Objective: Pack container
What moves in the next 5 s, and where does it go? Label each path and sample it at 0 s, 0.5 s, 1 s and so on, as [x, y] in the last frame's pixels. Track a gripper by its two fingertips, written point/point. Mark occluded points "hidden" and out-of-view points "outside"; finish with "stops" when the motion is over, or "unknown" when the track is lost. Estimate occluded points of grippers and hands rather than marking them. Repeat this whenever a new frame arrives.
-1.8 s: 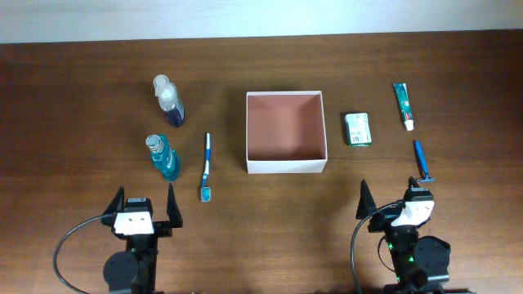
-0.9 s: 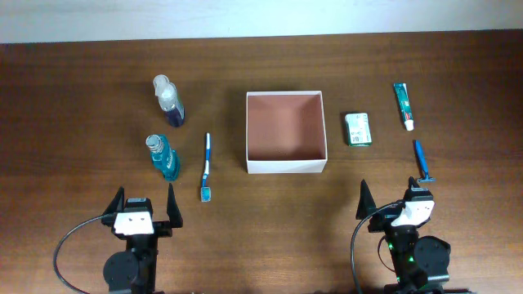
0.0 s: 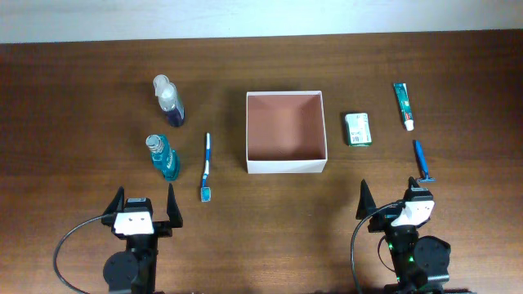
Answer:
robot's left gripper: [124, 188]/[169, 186] [119, 178]/[168, 179] [101, 132]/[157, 141] [121, 111]/[166, 117] [139, 132]/[178, 134] [138, 149]/[178, 146] [137, 146]/[176, 143] [141, 151]/[179, 147] [144, 151]/[184, 149] [145, 152]/[181, 150] [151, 152]/[176, 150]

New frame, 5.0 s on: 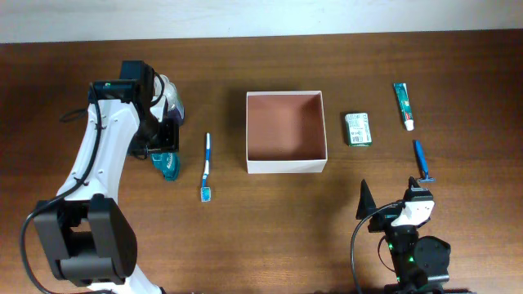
teal mouthwash bottle: [163, 158] [165, 158] [164, 154] [198, 136] [250, 112] [276, 101] [265, 109] [262, 115] [260, 115] [257, 117] [256, 121]
robot's left gripper: [151, 152]/[176, 150] [157, 152]/[170, 150] [158, 154]/[172, 153] [167, 101]/[183, 101] [263, 80]/[279, 84] [270, 97]/[285, 99] [256, 104]/[270, 106] [256, 103]/[271, 105] [254, 107]/[269, 109] [249, 105]/[263, 106] [243, 104]/[269, 106]

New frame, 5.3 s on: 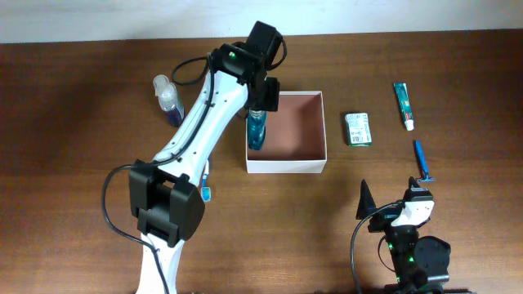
clear pump bottle with purple liquid: [169, 101] hidden [169, 101] [169, 101] [169, 101] [169, 101] [169, 102] [179, 90] [206, 61] [232, 42] [251, 67]
robot's left gripper: [244, 100]/[270, 102] [219, 63]/[249, 65] [129, 63]/[161, 59] [137, 64]/[166, 63] [147, 73]/[174, 75] [157, 94]/[181, 95] [162, 94]/[177, 94] [155, 76]/[171, 77] [167, 52]/[185, 54] [221, 28]/[243, 36] [282, 60]/[301, 70]

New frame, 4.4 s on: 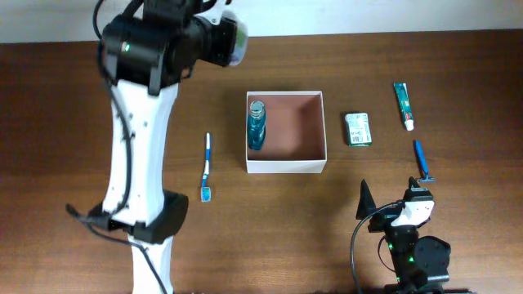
clear pump bottle with purple liquid: [228, 37] [247, 62] [266, 87] [284, 112] [281, 116] [279, 117] [279, 115] [282, 124] stops
robot's left gripper: [214, 29]/[235, 36] [276, 53]/[295, 64] [285, 87]/[302, 93] [278, 102]/[295, 106] [276, 107]/[293, 112] [274, 105]/[290, 110] [274, 103]/[292, 108] [273, 102]/[293, 107] [275, 96]/[294, 101] [282, 61]/[282, 61] [341, 115]/[341, 115]

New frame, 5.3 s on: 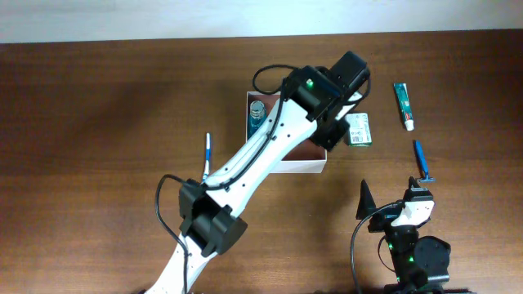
robot's left gripper: [322, 135]/[322, 135] [308, 140]/[308, 140] [288, 126]/[288, 126] [288, 119]/[288, 119] [291, 129]/[291, 129] [273, 135]/[273, 135] [241, 125]/[241, 125] [249, 139]/[249, 139] [254, 139]/[254, 139] [259, 131]/[259, 131] [261, 126]/[261, 126]

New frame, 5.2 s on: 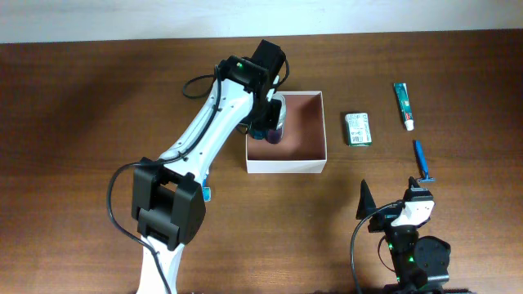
robot's left gripper: [261, 124]/[261, 124] [259, 122]/[259, 122] [258, 118]/[258, 118] [255, 125]/[255, 125] [232, 117]/[243, 119] [162, 111]/[207, 111] [171, 141]/[212, 140] [177, 142]/[216, 141] stops
robot's right gripper: [364, 181]/[406, 179] [364, 181]/[406, 179] [364, 181]/[406, 179] [364, 181]/[406, 179] [364, 181]/[406, 179] [364, 181]/[406, 179] [364, 181]/[406, 179] [364, 181]/[406, 179] [364, 179]/[405, 177] [356, 182]/[396, 164] [370, 128]/[418, 120]

